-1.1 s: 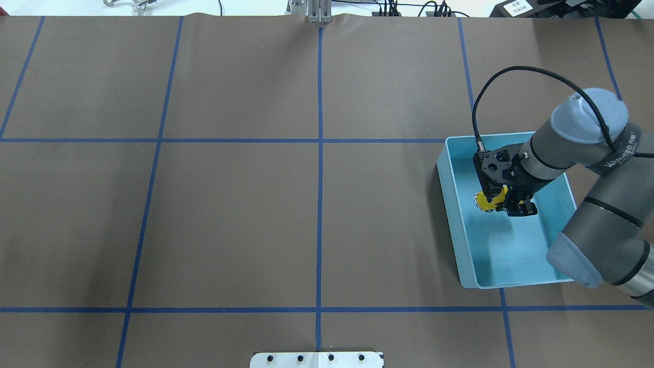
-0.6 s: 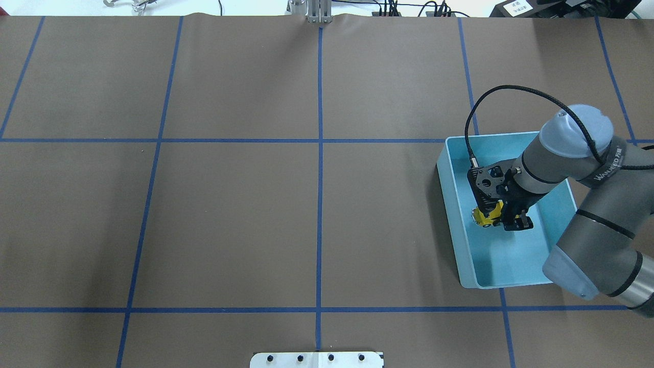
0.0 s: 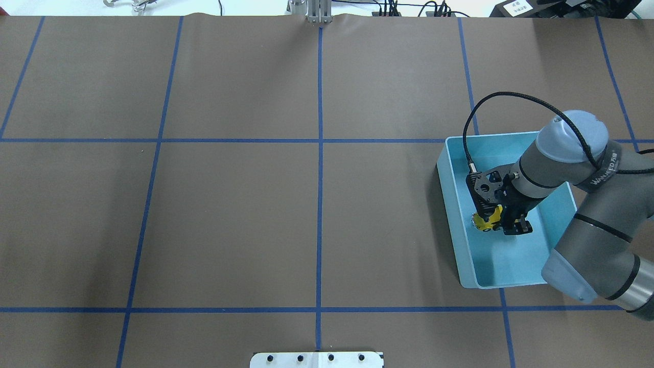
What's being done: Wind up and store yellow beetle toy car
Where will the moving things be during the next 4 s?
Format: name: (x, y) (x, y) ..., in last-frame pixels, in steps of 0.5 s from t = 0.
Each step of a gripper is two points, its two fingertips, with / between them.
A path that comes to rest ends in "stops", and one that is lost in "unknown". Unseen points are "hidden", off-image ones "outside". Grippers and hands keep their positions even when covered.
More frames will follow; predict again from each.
robot's right gripper: (495, 229)/(487, 211) (497, 234)/(483, 199) (515, 213)/(507, 172) (572, 159)/(589, 118) outside outside outside outside outside

